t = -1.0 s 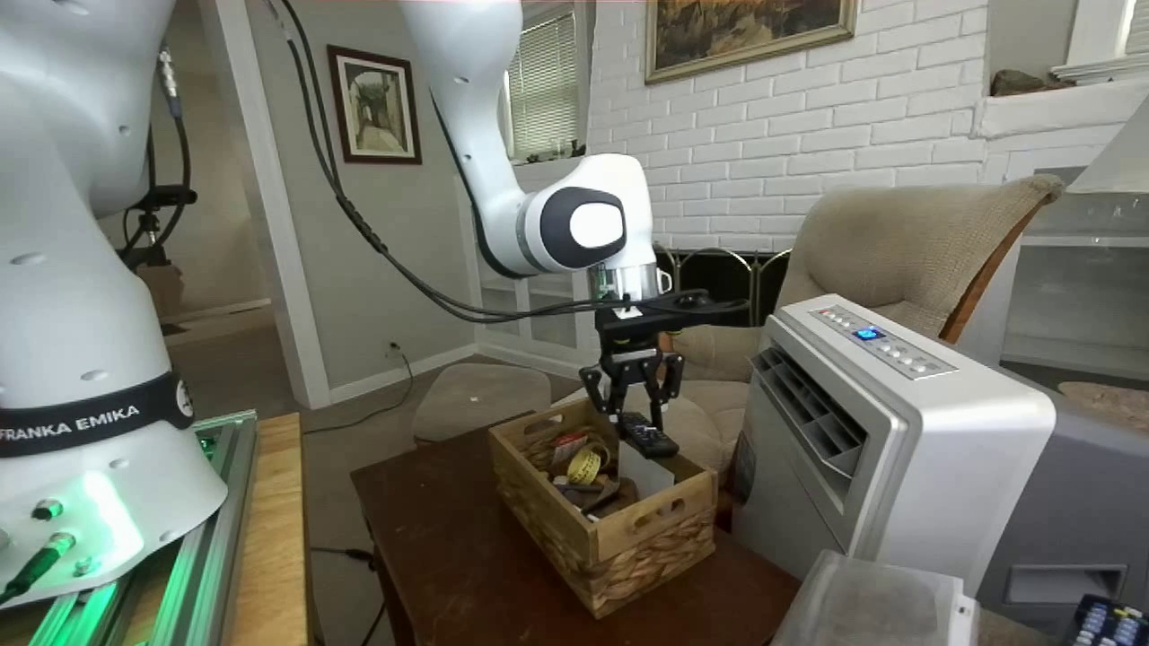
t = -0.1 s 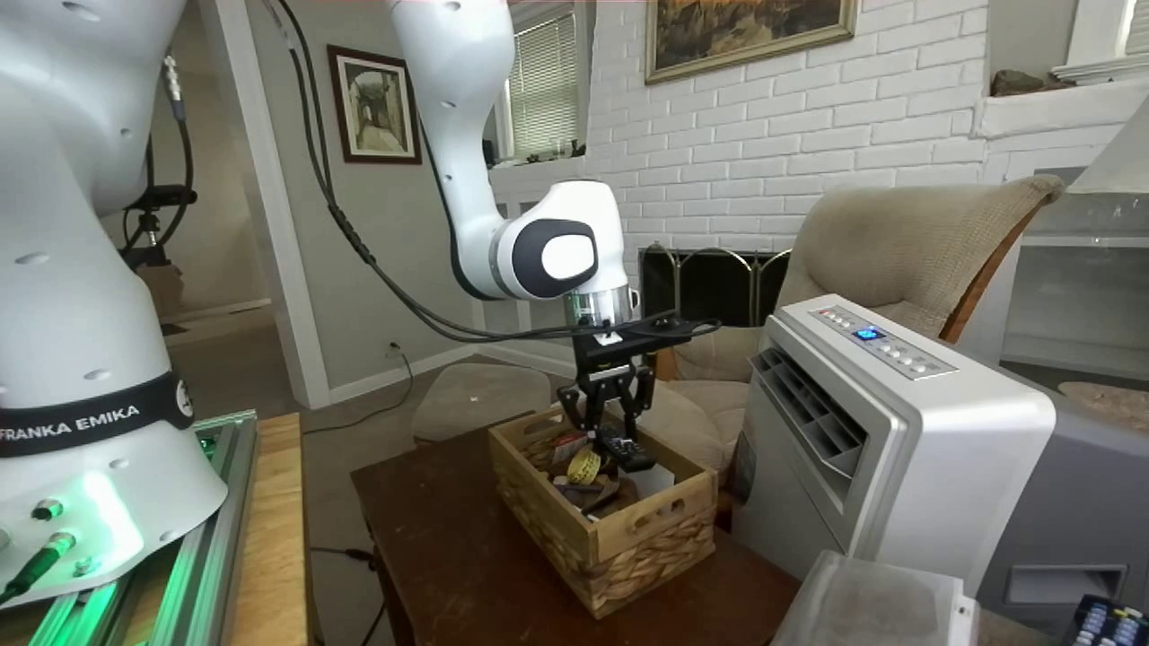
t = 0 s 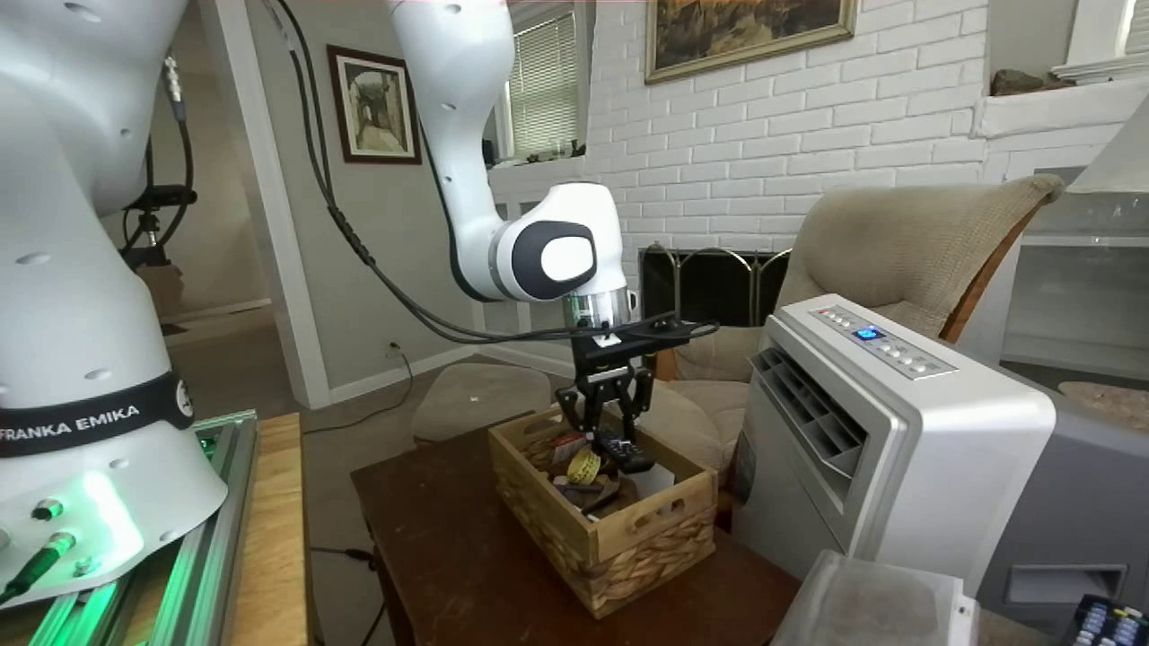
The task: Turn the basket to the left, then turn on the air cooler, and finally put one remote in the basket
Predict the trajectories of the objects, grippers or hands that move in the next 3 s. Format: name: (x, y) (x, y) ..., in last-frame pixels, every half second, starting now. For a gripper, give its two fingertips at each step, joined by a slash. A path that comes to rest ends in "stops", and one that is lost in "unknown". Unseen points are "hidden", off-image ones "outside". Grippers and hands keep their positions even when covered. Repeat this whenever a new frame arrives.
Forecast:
black remote control: (621, 452) (613, 475) (600, 497) stops
gripper: (629, 442)/(600, 452) (628, 448)/(591, 460) (643, 435)/(588, 452) (669, 403)/(609, 416) (696, 368)/(633, 375) (702, 353)/(643, 352) (697, 355)/(652, 343)

